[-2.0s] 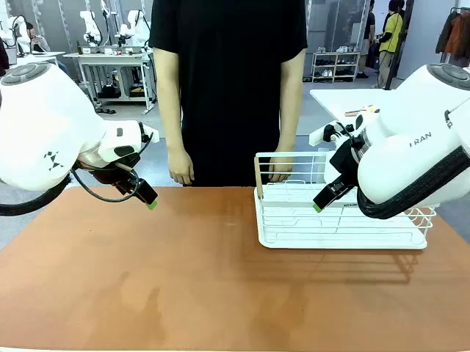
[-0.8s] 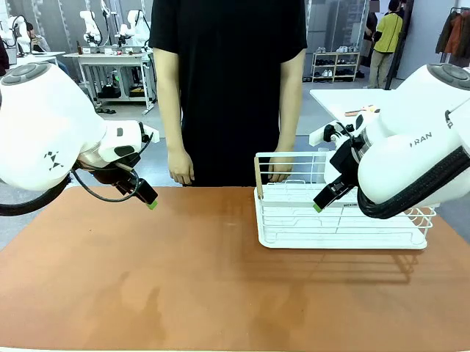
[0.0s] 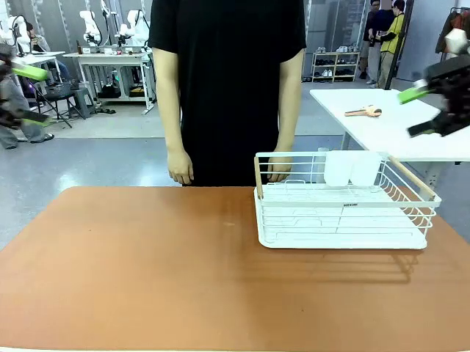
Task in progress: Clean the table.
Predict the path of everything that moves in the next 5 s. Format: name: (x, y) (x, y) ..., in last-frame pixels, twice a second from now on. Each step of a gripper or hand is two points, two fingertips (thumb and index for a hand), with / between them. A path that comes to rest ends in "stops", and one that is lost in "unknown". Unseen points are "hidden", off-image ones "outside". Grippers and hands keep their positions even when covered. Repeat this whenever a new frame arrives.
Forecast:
peach-handled lint roller: (366, 111) (366, 111) (366, 111) (366, 111) (366, 111) (366, 111) (366, 111) (365, 97) (367, 85) hidden (262, 111)
hand on the left: (192, 179)/(188, 184) (192, 179)/(187, 184) (191, 180)/(187, 184) (200, 181)/(196, 185) (223, 183)/(218, 188) (253, 180)/(246, 185) (293, 170)/(283, 174) (314, 162)/(306, 168) (323, 145)/(317, 153) (318, 117)/(314, 125) (251, 114)/(245, 123)
hand on the right: (268, 177)/(272, 182) (267, 177)/(271, 182) (267, 177)/(270, 182) (270, 170)/(272, 176) (281, 158)/(283, 163) (300, 142)/(304, 147) (332, 121)/(341, 123) (355, 103)/(359, 106) (355, 97)/(354, 104) (318, 108)/(320, 116) (265, 106)/(263, 115)
robot's left gripper: (44, 81)/(50, 121) outside outside outside stops
robot's right gripper: (406, 131)/(398, 99) outside outside outside stops

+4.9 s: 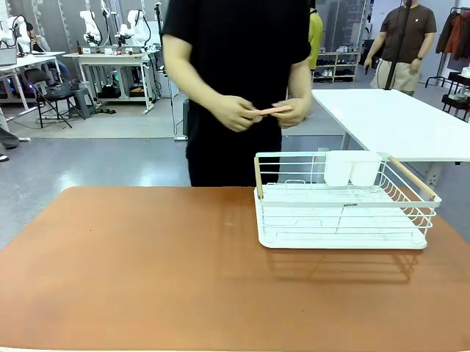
peach-handled lint roller: (270, 111) (227, 114) (184, 117) (145, 126) (123, 134) (112, 136) (102, 139) (101, 142) (99, 144) (95, 145) (94, 144)
hand on the left: (258, 114)/(252, 122) (221, 117)/(218, 128) (183, 120)/(184, 133) (142, 123)/(133, 129) (119, 127)/(102, 128) (108, 129)/(93, 131) (98, 132)/(81, 133) (97, 134)/(79, 135) (95, 135)/(78, 136) (92, 137)/(76, 136) (90, 136)/(75, 135)
hand on the right: (274, 106)/(272, 114) (230, 109)/(226, 118) (187, 113)/(179, 122) (256, 153)/(255, 160) (286, 179)/(289, 186) (286, 180)/(289, 186) (255, 180)/(259, 186) (262, 180)/(266, 186) stops
robot's left gripper: outside outside outside outside outside outside outside (57, 99)/(46, 139) (77, 124)/(60, 159) (79, 123)/(61, 157) (79, 128)/(67, 152)

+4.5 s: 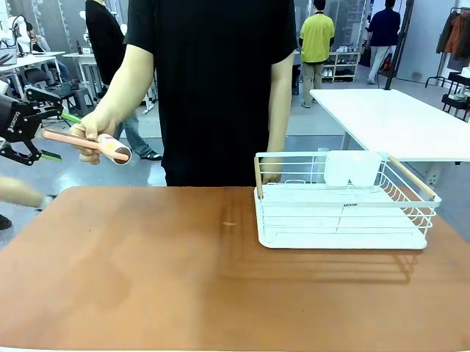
white wire dish rack: (343, 202) (343, 202) (343, 202) (343, 202) (343, 202) (343, 202) (343, 202) (343, 202) (343, 202) (342, 200) (339, 170)
hand on the left: (92, 137)/(76, 136) (90, 136)/(75, 135) (89, 134)/(74, 133) (88, 133)/(73, 132) (114, 168)/(105, 171) (160, 183)/(152, 186) (170, 184)/(163, 189) (196, 183)/(189, 193) (239, 181)/(232, 199) (264, 184)/(253, 204) (262, 161)/(249, 183)
hand on the right: (261, 180)/(264, 186) (261, 180)/(264, 186) (261, 180)/(264, 186) (261, 180)/(264, 186) (258, 180)/(262, 186) (248, 181)/(252, 186) (255, 179)/(258, 185) (300, 179)/(306, 188) (368, 182)/(379, 195) (392, 186)/(404, 198) (386, 162)/(396, 174)
robot's left gripper: (79, 123)/(61, 157) (79, 128)/(67, 152) (77, 131)/(73, 140) stops

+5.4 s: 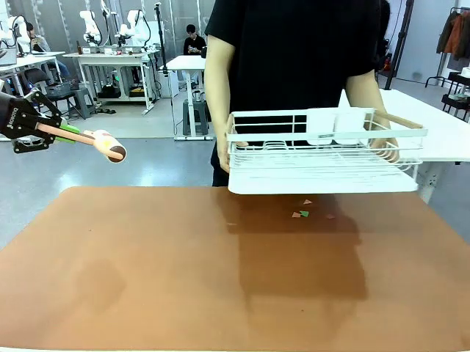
peach-handled lint roller: (91, 142) (91, 142) (91, 142) (91, 142) (131, 136) (205, 160) (231, 178) (239, 183) (245, 186) (260, 191) (275, 196)
white wire dish rack: (323, 153) (280, 140) (240, 132) (201, 123) (207, 121) (218, 121) (223, 122) stops
hand on the left: (248, 144)/(234, 169) (216, 132)/(203, 149) (188, 127)/(178, 142) (161, 122)/(153, 135) (166, 120)/(157, 132) (174, 118)/(166, 130) stops
hand on the right: (372, 146)/(382, 159) (333, 138)/(342, 152) (297, 130)/(303, 144) (260, 121)/(265, 136) (262, 118)/(269, 134) (271, 117)/(279, 133) (275, 118)/(283, 134) (275, 119)/(284, 134) (275, 119)/(283, 134) stops
robot's left gripper: (77, 132)/(73, 140) (77, 132)/(73, 140) (77, 132)/(73, 140) (77, 132)/(73, 140) (110, 126)/(106, 133) (203, 148)/(198, 153) (227, 170)/(222, 174) (228, 170)/(223, 175) (240, 174)/(234, 178) (264, 177)/(259, 181) (272, 185)/(266, 188)

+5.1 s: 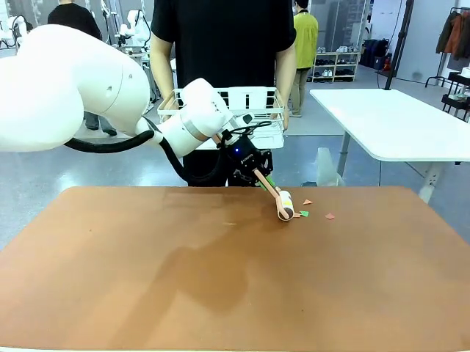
peach-handled lint roller: (278, 197) (282, 198) (312, 200) (331, 198) (333, 192) (305, 170) (215, 152) (111, 182) (77, 200) (68, 207) (68, 208)
white wire dish rack: (222, 120) (222, 120) (222, 120) (223, 120) (223, 121) (223, 122) (223, 122) (223, 122) (222, 122) (220, 123) (218, 130)
green paper scrap: (304, 213) (304, 213) hidden hidden hidden hidden (208, 166) (128, 201) (96, 218) (87, 224) (87, 224)
hand on the left: (176, 116)/(167, 128) (176, 116)/(167, 128) (177, 116)/(168, 128) (177, 117)/(168, 129) (177, 117)/(168, 129) (177, 118)/(168, 130) (177, 118)/(168, 130) (177, 118)/(168, 130) (175, 119)/(167, 131) (171, 120)/(163, 133) (168, 126)/(160, 140)
hand on the right: (273, 115)/(281, 131) (273, 115)/(281, 131) (274, 116)/(282, 132) (274, 116)/(282, 132) (274, 116)/(282, 133) (274, 117)/(283, 133) (274, 117)/(283, 133) (274, 118)/(283, 133) (273, 118)/(282, 134) (270, 120)/(279, 135) (270, 125)/(279, 140)
robot's left gripper: (273, 185)/(267, 189) (277, 187)/(272, 190) (307, 189)/(302, 193) (327, 190)/(322, 194) (327, 187)/(322, 190) (304, 154)/(298, 157) (213, 136)/(206, 137) (111, 163)/(102, 163) (63, 189)/(53, 190) (63, 193)/(53, 194) (63, 193)/(53, 194)

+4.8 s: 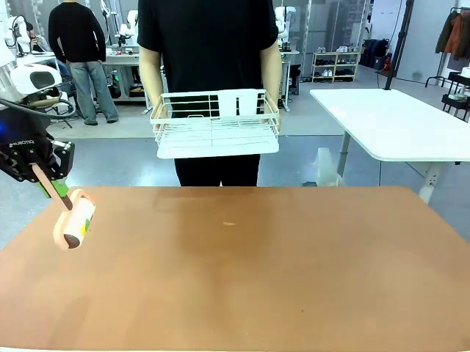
peach-handled lint roller: (68, 208) (68, 208) (68, 208) (68, 208) (68, 208) (68, 208) (69, 204) (78, 196) (91, 187) (99, 199) (104, 207)
white wire dish rack: (217, 125) (221, 138) (226, 163) (231, 194) (230, 205) stops
red paper scrap: hidden hidden hidden hidden hidden hidden hidden hidden (101, 200) (109, 210) (114, 215)
hand on the left: (167, 122)/(159, 136) (170, 132)/(161, 146) (170, 153)/(159, 168) (160, 178)/(150, 189) (166, 179)/(160, 184) (189, 179)/(184, 183) (202, 180)/(196, 184) (192, 178)/(187, 184) (166, 177)/(161, 184) (179, 179)/(175, 185) (188, 180)/(184, 185)
hand on the right: (267, 121)/(276, 136) (275, 131)/(284, 146) (288, 152)/(298, 167) (306, 180)/(313, 197) (301, 184)/(306, 196) (295, 179)/(299, 185) (289, 179)/(292, 185) (272, 175)/(275, 181) (253, 167)/(257, 175) (265, 172)/(269, 179) (273, 175)/(277, 181)
robot's left gripper: (63, 193)/(53, 194) (63, 193)/(53, 194) (63, 193)/(53, 194) (63, 193)/(53, 194) (63, 193)/(53, 194) (63, 193)/(53, 194) (63, 193)/(53, 194) (65, 176)/(56, 180) (85, 174)/(81, 181) (96, 187)/(94, 194) (98, 197)/(96, 205)

